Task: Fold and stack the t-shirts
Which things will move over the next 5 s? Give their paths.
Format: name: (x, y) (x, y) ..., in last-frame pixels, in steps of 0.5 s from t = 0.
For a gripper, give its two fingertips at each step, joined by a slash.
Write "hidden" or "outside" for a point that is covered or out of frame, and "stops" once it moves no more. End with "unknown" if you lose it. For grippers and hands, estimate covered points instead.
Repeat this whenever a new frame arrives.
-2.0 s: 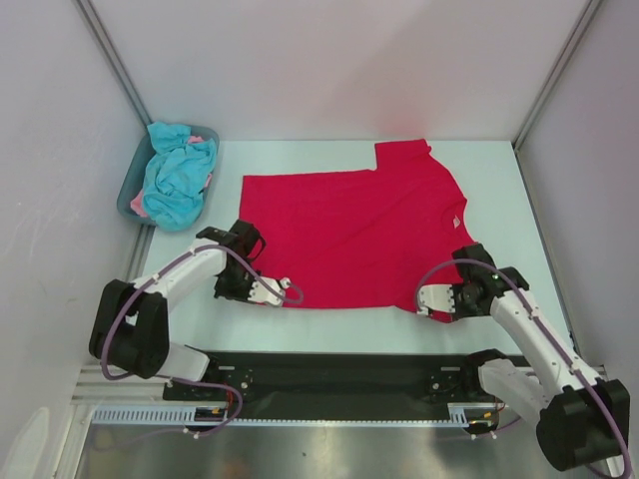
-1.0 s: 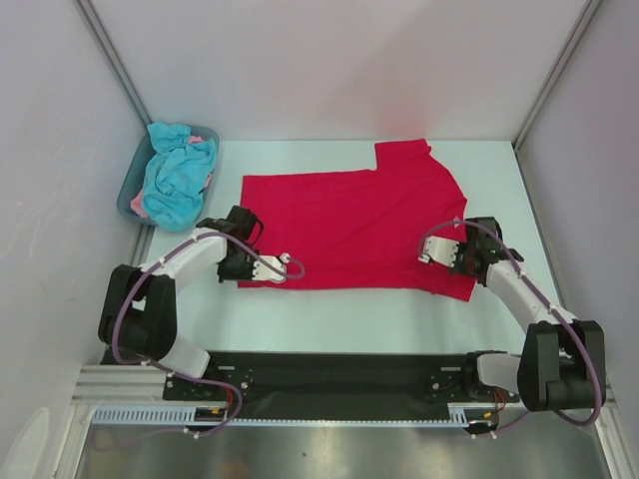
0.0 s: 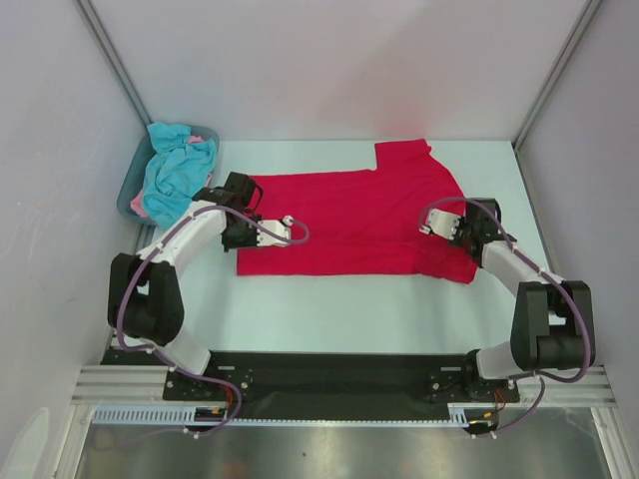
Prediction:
robot's left gripper: (239, 247)/(239, 247) (238, 251)/(238, 251) (237, 251)/(237, 251) (238, 249)/(238, 249) (238, 246)/(238, 246) (237, 233)/(237, 233) (238, 231)/(238, 231) (239, 227)/(239, 227) stops
robot's right gripper: (481, 233)/(481, 233) (480, 233)/(480, 233) (478, 231)/(478, 231) (476, 226)/(476, 226) (475, 219)/(475, 219) (474, 211)/(474, 211) (472, 212)/(472, 212) (470, 211)/(470, 211) (465, 210)/(465, 210) (458, 216)/(458, 216) (457, 217)/(457, 217)

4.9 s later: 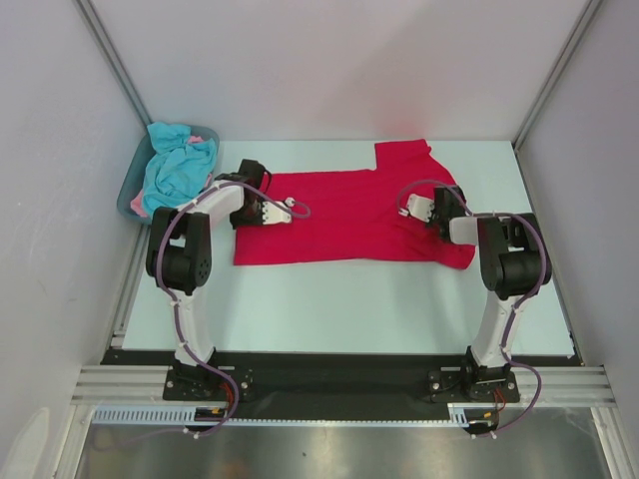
robot's left gripper: (238, 224)/(238, 224) (238, 226)/(238, 226) (235, 211)/(235, 234) (227, 201)/(230, 230) (232, 190)/(237, 213) (248, 242)/(248, 242) (255, 245)/(255, 246) (254, 248)/(254, 248) (252, 249)/(252, 249) (243, 250)/(243, 250) (239, 229)/(240, 255)
robot's right gripper: (457, 217)/(457, 217) (455, 219)/(461, 205) (452, 218)/(463, 194) (454, 216)/(468, 190) (474, 205)/(474, 204) (462, 236)/(462, 236) (462, 254)/(462, 254) (466, 260)/(466, 260) (466, 257)/(466, 257) (474, 255)/(474, 255) (475, 255)/(476, 254)

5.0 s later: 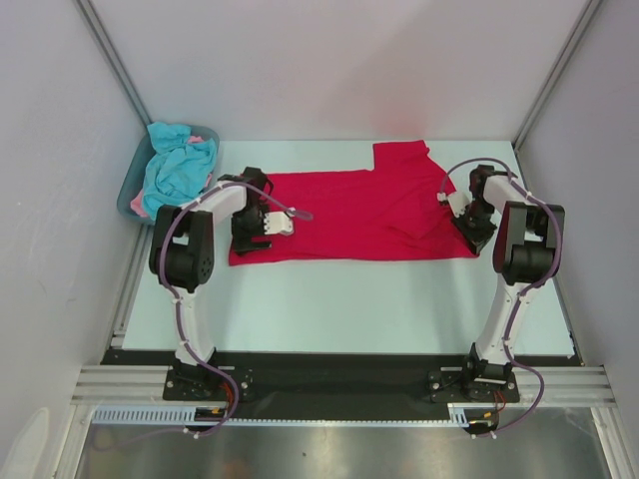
robot's right gripper: (475, 254)/(476, 254) (457, 230)/(467, 222) (450, 220)/(459, 211) (447, 209)/(456, 202) (450, 214)/(457, 211) (451, 214)/(451, 214) (448, 204)/(448, 204) (440, 182)/(440, 182) (434, 168)/(434, 168) (423, 181)/(442, 169) (428, 206)/(445, 195)

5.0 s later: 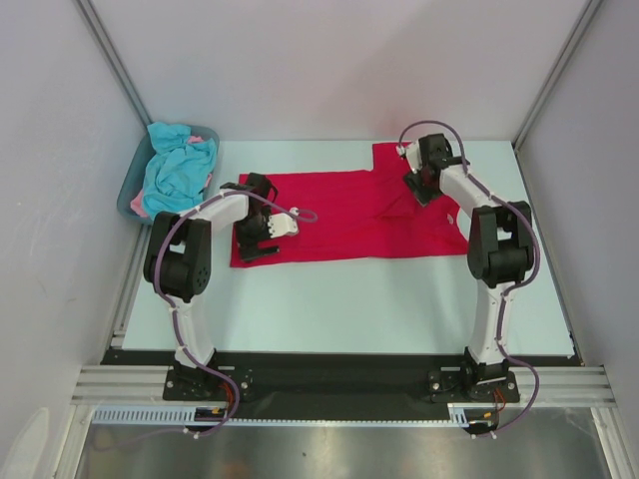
robot's right gripper: (427, 203)/(443, 192) (438, 195)/(455, 187) (422, 191)/(436, 185) (421, 189)/(429, 186) (428, 189)/(436, 187) (426, 192)/(434, 189) (422, 193)/(429, 190) (424, 192)/(424, 192) (421, 180)/(421, 180) (423, 175)/(423, 175) (423, 166)/(423, 166)

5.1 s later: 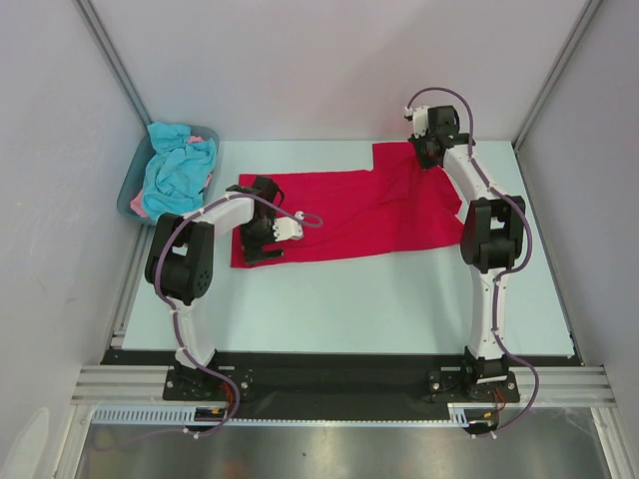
robot's left gripper: (248, 236)/(253, 264) (249, 236)/(253, 264) (246, 234)/(251, 262) (246, 234)/(250, 262) (246, 233)/(250, 262) (247, 232)/(250, 261) (242, 229)/(245, 258) (231, 214)/(238, 243) (235, 199)/(244, 229) (241, 203)/(249, 231) (234, 197)/(243, 225)
robot's right gripper: (423, 163)/(423, 163) (416, 166)/(435, 157) (441, 185)/(441, 185) (457, 217)/(457, 217) (460, 231)/(460, 231) (462, 237)/(462, 237) (468, 237)/(468, 237) stops

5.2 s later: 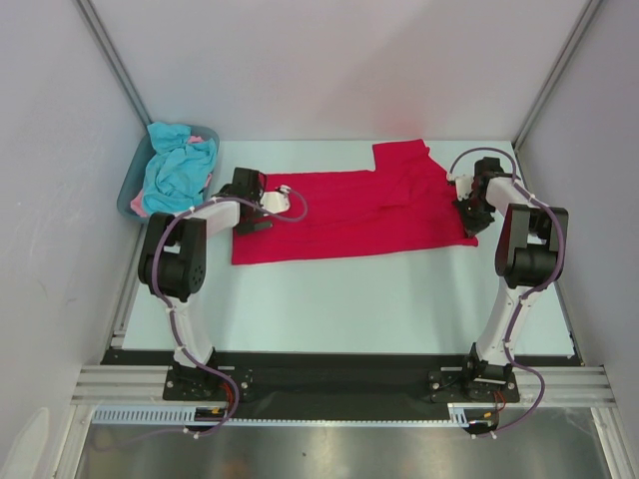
red t-shirt: (357, 205) (358, 205) (358, 206) (359, 206) (359, 206) (359, 206) (359, 211) (359, 215) (358, 223) (357, 232) (357, 239)
robot's left gripper: (233, 196)/(241, 225) (219, 199)/(228, 227) (221, 173)/(233, 203) (246, 217)/(252, 248) (247, 227)/(251, 257) (248, 226)/(250, 256) (240, 228)/(241, 259) (237, 235)/(236, 265) (236, 249)/(231, 280) stops
robot's right gripper: (469, 237)/(469, 237) (466, 239)/(474, 236) (453, 211)/(459, 209) (454, 227)/(454, 227) (470, 238)/(470, 238) (469, 240)/(469, 240) (469, 244)/(469, 244) (471, 255)/(471, 255) (472, 266)/(472, 266) (474, 273)/(474, 273) (473, 282)/(475, 280)

